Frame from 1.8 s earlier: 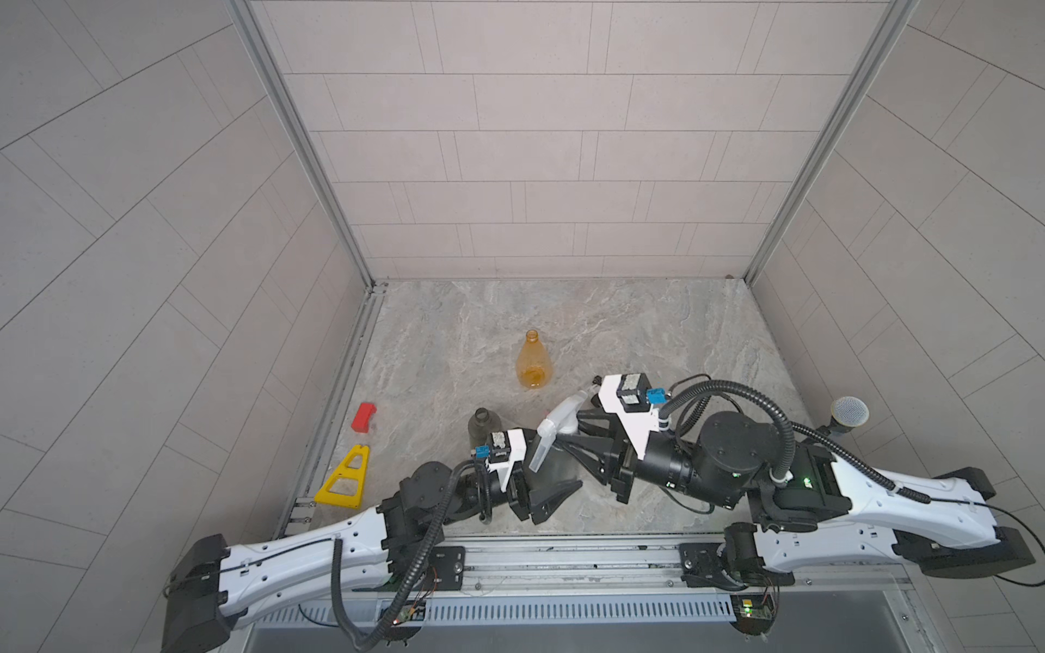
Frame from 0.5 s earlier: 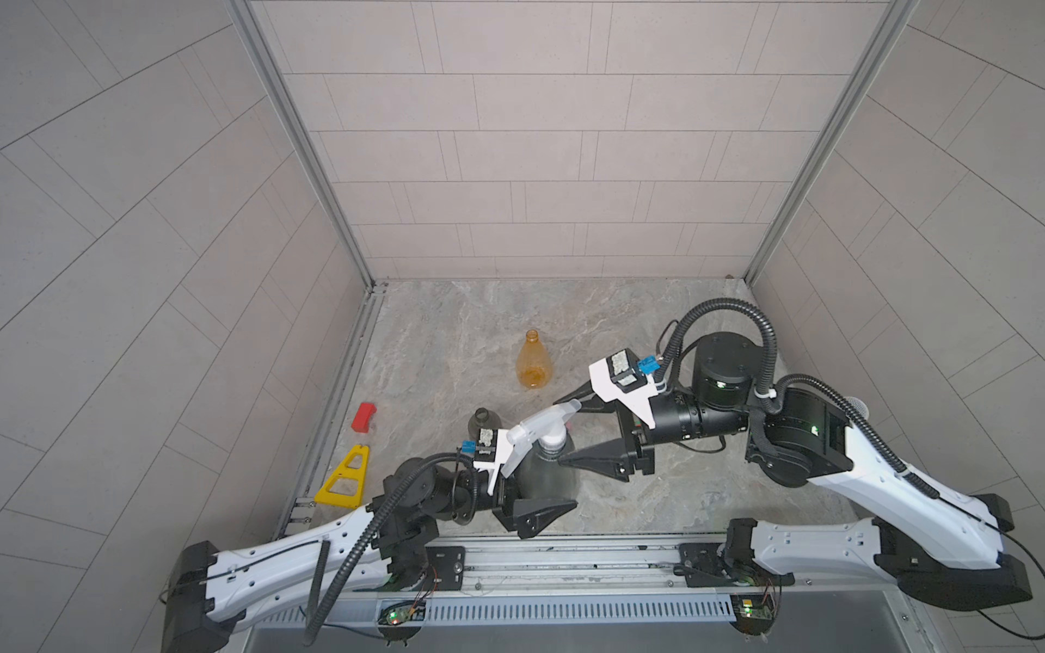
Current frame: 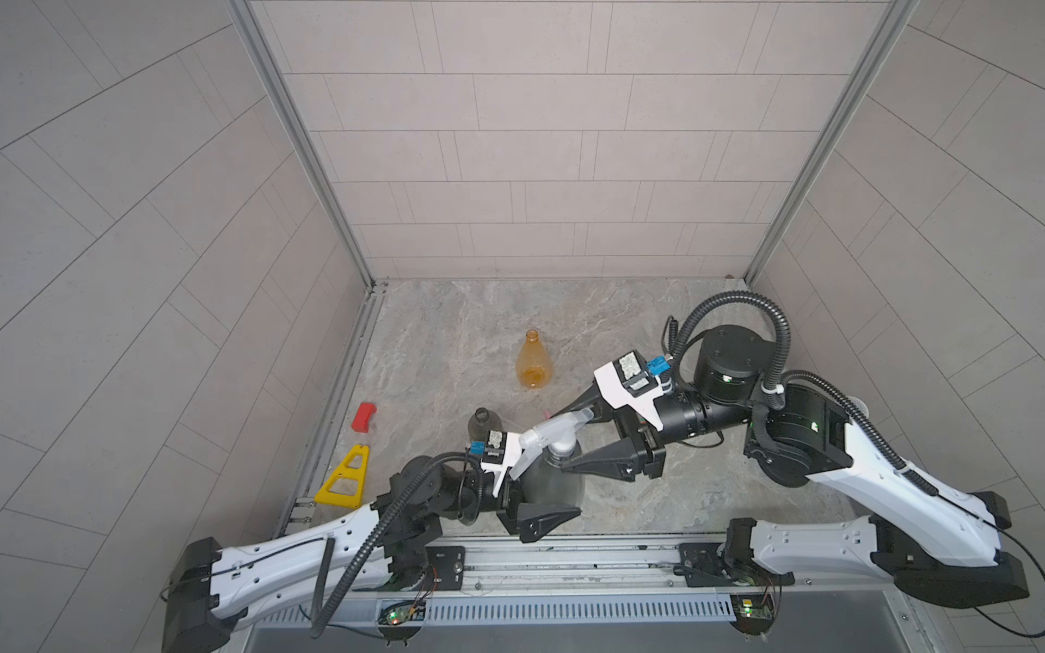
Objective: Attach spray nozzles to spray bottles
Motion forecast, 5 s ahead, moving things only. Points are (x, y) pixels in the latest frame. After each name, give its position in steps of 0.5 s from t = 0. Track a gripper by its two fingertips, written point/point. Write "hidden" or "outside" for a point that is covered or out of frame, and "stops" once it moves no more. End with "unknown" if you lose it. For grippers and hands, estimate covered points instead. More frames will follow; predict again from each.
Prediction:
gray translucent bottle: (552, 482) (554, 483) (554, 472) (554, 449) (552, 454) (550, 463) (549, 470) (550, 468) (548, 461) (545, 452) (542, 447)
white spray nozzle: (552, 434) (552, 434) (558, 423) (561, 388) (559, 390) (557, 398) (557, 404) (559, 404) (563, 400) (568, 393) (565, 389)
left gripper: (581, 511)/(558, 455) (581, 513)/(558, 457) (583, 491)/(555, 441) (582, 465)/(549, 421) (581, 472)/(550, 424) (580, 484)/(551, 431) (580, 494)/(552, 436) (581, 495)/(554, 436) (580, 484)/(550, 430) (575, 470)/(545, 422) (572, 464)/(541, 417)
right gripper: (558, 465)/(550, 418) (555, 454)/(554, 426) (560, 439)/(563, 418) (557, 410)/(569, 396) (557, 423)/(567, 396) (557, 442)/(564, 399) (556, 454)/(562, 403) (552, 443)/(560, 409) (549, 433)/(560, 409) (542, 431)/(564, 404) (579, 416)/(605, 380)

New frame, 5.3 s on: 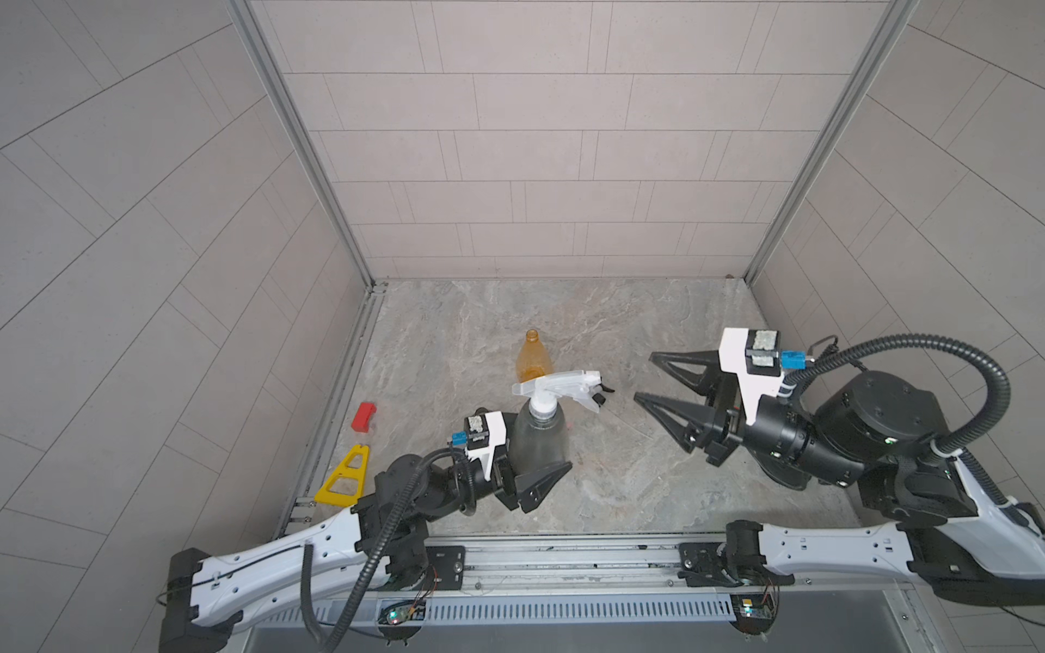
gray translucent bottle: (537, 446) (539, 446) (543, 450) (555, 474) (555, 476) (553, 470) (548, 462) (539, 452) (546, 462) stops
white spray nozzle: (558, 390) (558, 398) (553, 412) (565, 439) (565, 440) (562, 437) (555, 427) (541, 405) (547, 413) stops
left gripper: (572, 464)/(539, 416) (573, 464)/(539, 416) (577, 471)/(544, 422) (585, 504)/(560, 443) (585, 506)/(560, 445) (584, 499)/(557, 439) (579, 485)/(549, 430) (572, 472)/(539, 422) (578, 486)/(547, 430) stops
right gripper: (633, 395)/(650, 356) (575, 429)/(578, 390) (581, 468)/(587, 415) (567, 460)/(561, 406) (563, 457)/(554, 418) (559, 446)/(556, 418) (555, 450)/(568, 421) (577, 458)/(592, 401) (578, 447)/(585, 392) (555, 446)/(562, 406) (552, 436)/(558, 413)

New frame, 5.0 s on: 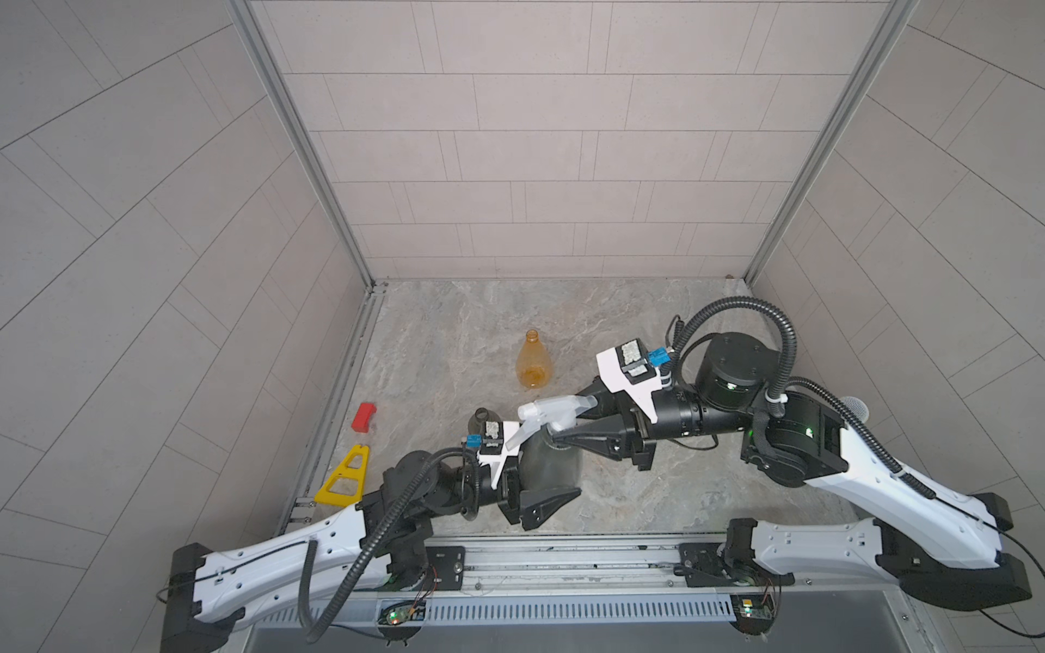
gray translucent bottle: (550, 465) (547, 450) (540, 434) (543, 444) (548, 451) (549, 452) (566, 421) (591, 378) (600, 352) (586, 340) (574, 341)
white spray nozzle: (552, 415) (549, 399) (542, 375) (540, 385) (550, 391) (553, 390) (568, 365) (591, 331) (599, 312) (591, 302) (589, 302)
left gripper: (581, 490)/(552, 433) (579, 472)/(545, 419) (568, 452)/(536, 406) (575, 463)/(540, 413) (578, 473)/(546, 421) (579, 474)/(546, 422) (569, 463)/(539, 415) (548, 448)/(522, 406) (523, 443)/(496, 405) (518, 443)/(489, 404) (518, 439)/(487, 403)
right gripper: (552, 436)/(558, 413) (550, 433)/(565, 406) (549, 444)/(576, 397) (573, 420)/(589, 364) (550, 405)/(562, 370) (543, 402)/(554, 380) (558, 375)/(569, 359) (581, 341)/(592, 331) (590, 326)/(602, 320) (581, 315)/(594, 311) (580, 312)/(593, 309)

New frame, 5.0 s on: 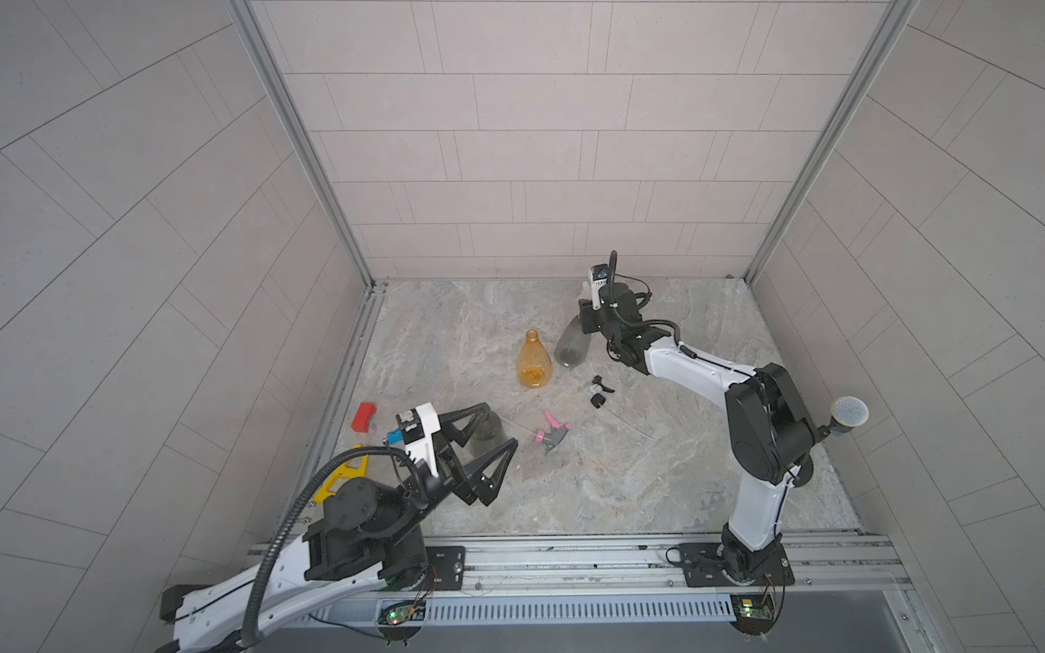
orange translucent bottle: (534, 361) (534, 361) (534, 361) (534, 361) (534, 361) (534, 361) (534, 361) (535, 360) (537, 359) (539, 358) (553, 416)
left gripper: (518, 439)/(487, 403) (518, 441)/(487, 405) (516, 441)/(485, 405) (514, 441)/(485, 405) (514, 441)/(485, 405) (514, 440)/(484, 405) (512, 439)/(483, 404) (511, 438)/(481, 403) (511, 438)/(481, 404) (511, 438)/(480, 405) (537, 470)/(513, 429)
right gripper: (580, 312)/(593, 309) (578, 312)/(591, 309) (575, 312)/(591, 309) (575, 313)/(593, 310) (576, 319)/(596, 315) (571, 302)/(596, 301) (552, 312)/(575, 309) (521, 356)/(541, 345) (527, 346)/(541, 338) (532, 335)/(542, 330) (556, 383)/(563, 373)

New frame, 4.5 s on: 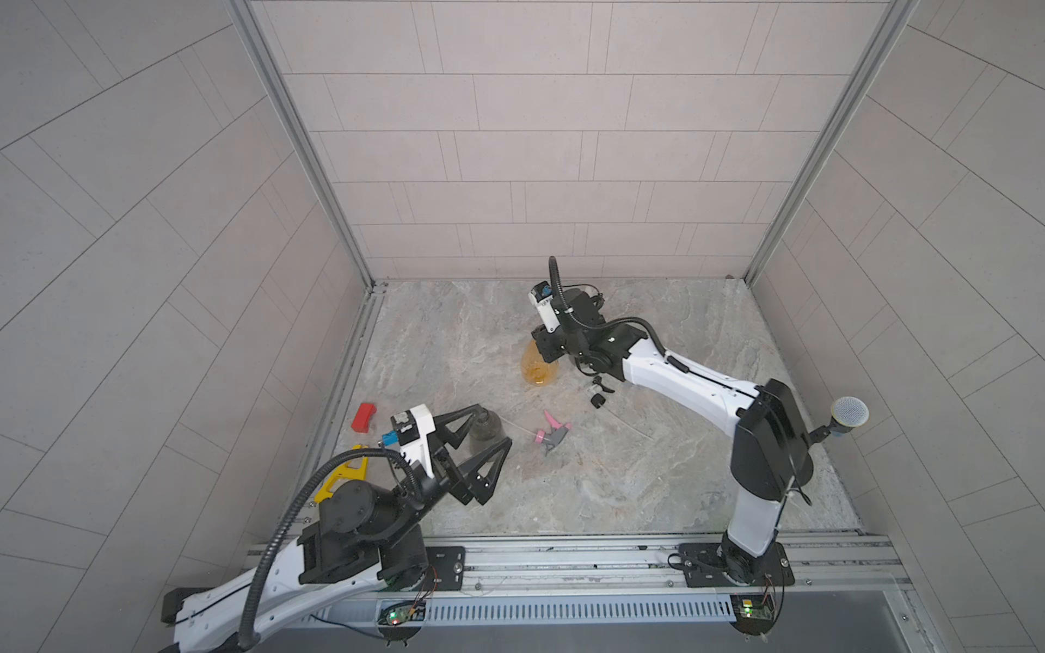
orange translucent bottle: (539, 358) (554, 420) (570, 482) (563, 499) (556, 491) (544, 483) (538, 475) (541, 470) (543, 461) stops
left gripper: (511, 438)/(480, 405) (538, 472)/(515, 431) (566, 507)/(550, 457) (568, 526)/(555, 470) (561, 526)/(547, 468) (552, 519)/(535, 460) (545, 513)/(527, 452) (547, 508)/(529, 446) (550, 495)/(529, 436) stops
right gripper: (532, 335)/(542, 330) (558, 386)/(564, 376) (584, 438)/(587, 422) (571, 449)/(573, 429) (549, 438)/(551, 418) (527, 432)/(531, 411) (517, 424)/(521, 403) (516, 418)/(521, 397) (516, 408)/(521, 387) stops

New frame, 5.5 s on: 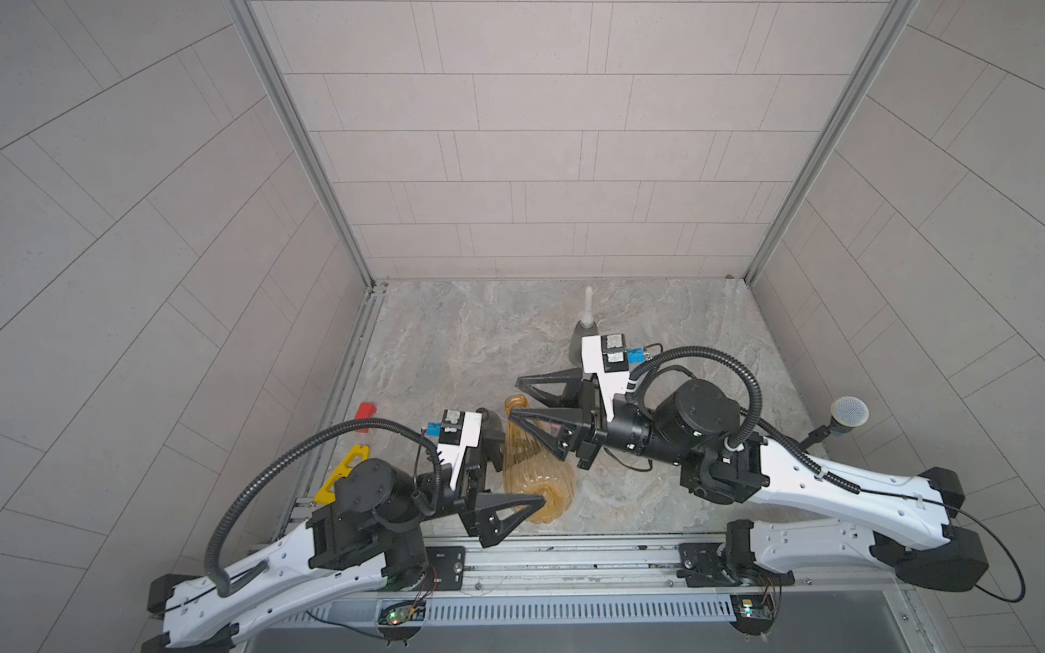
orange translucent bottle: (536, 465) (539, 470) (531, 465) (518, 461) (505, 456) (511, 446) (513, 446) (515, 448) stops
left gripper: (545, 500)/(522, 439) (549, 506)/(526, 446) (542, 500)/(519, 441) (531, 493)/(505, 439) (521, 487)/(490, 438) (531, 473)/(498, 429) (531, 473)/(498, 429) (533, 474)/(501, 430) (538, 478)/(508, 436) stops
right gripper: (509, 415)/(518, 380) (542, 403)/(552, 349) (601, 397)/(625, 359) (589, 417)/(608, 386) (576, 438)/(590, 413) (551, 444)/(564, 423) (542, 442)/(556, 422) stops

